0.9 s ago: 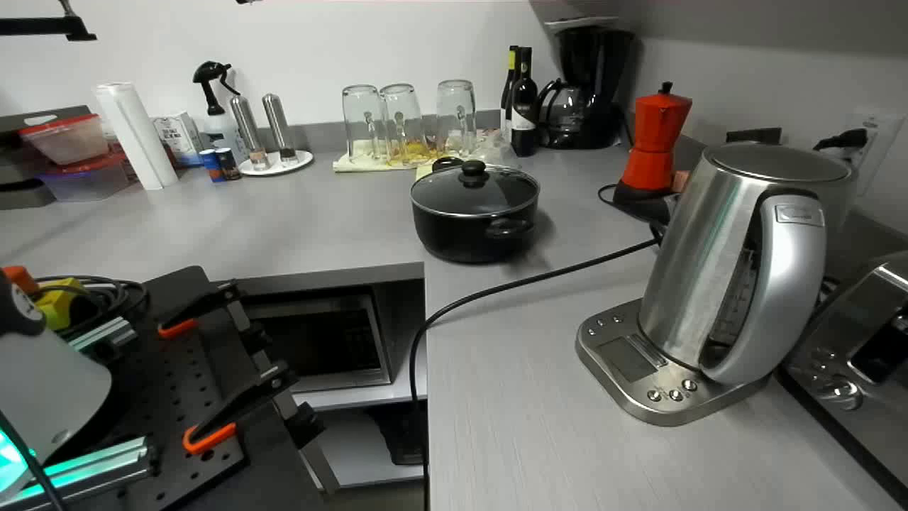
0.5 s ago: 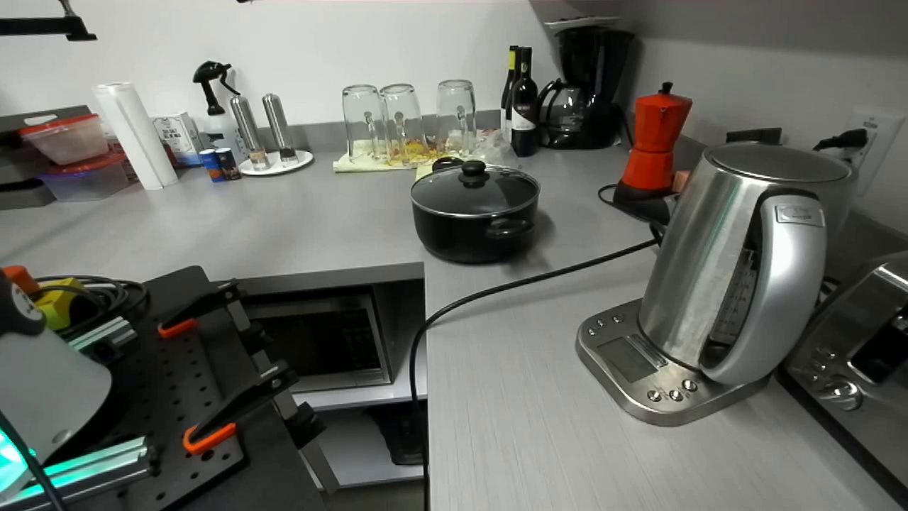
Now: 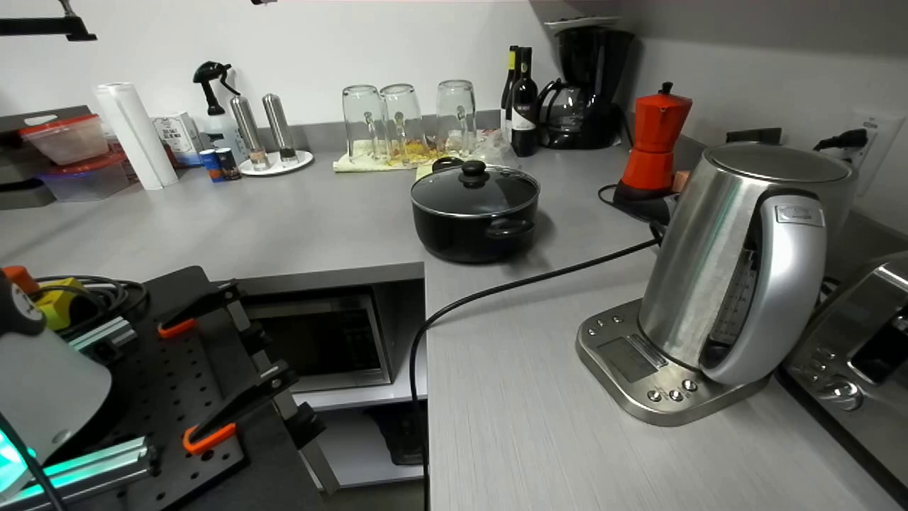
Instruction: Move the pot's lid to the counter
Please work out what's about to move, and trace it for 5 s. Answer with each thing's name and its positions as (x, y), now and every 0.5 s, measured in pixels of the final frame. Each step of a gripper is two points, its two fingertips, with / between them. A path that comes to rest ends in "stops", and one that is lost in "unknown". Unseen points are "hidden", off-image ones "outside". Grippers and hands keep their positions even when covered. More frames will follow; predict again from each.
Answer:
glass pot lid with black knob: (475, 189) (475, 189) (475, 189) (475, 189) (475, 189) (475, 189) (475, 188) (473, 186) (454, 173) (407, 144) (377, 158)
gripper: (274, 2)/(265, 4) (348, 16)/(335, 19) (418, 56)/(401, 54) (463, 99)/(445, 92) (477, 136)/(458, 126) (478, 164)/(460, 152) (484, 175)/(469, 165) (479, 172)/(470, 165) (471, 146)/(461, 139) (418, 112)/(406, 110) (348, 139)/(334, 139)

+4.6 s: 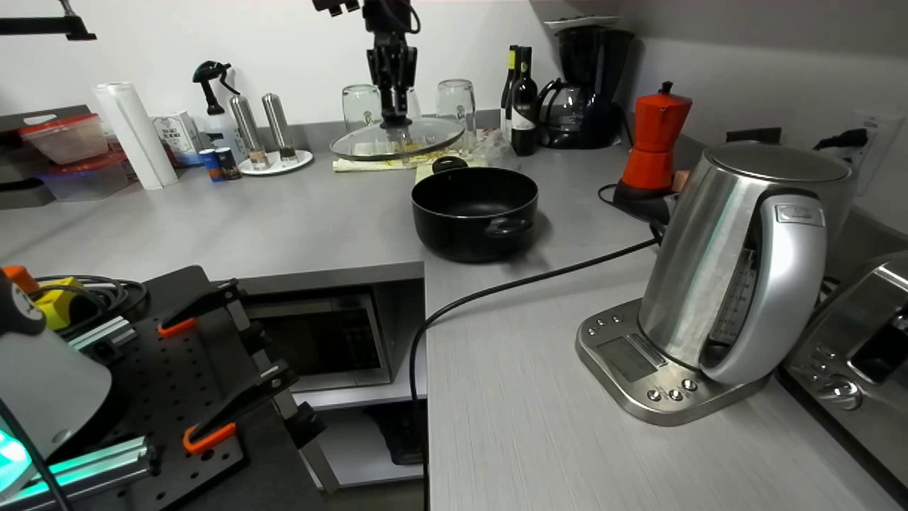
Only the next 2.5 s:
glass pot lid with black knob: (397, 138) (372, 163) (346, 188) (330, 208) (334, 220) (337, 232)
gripper: (402, 116)/(390, 114) (339, 144)/(324, 145) (330, 168)/(312, 168) (338, 192)/(320, 191) (344, 214)/(325, 213) (347, 211)/(323, 210)

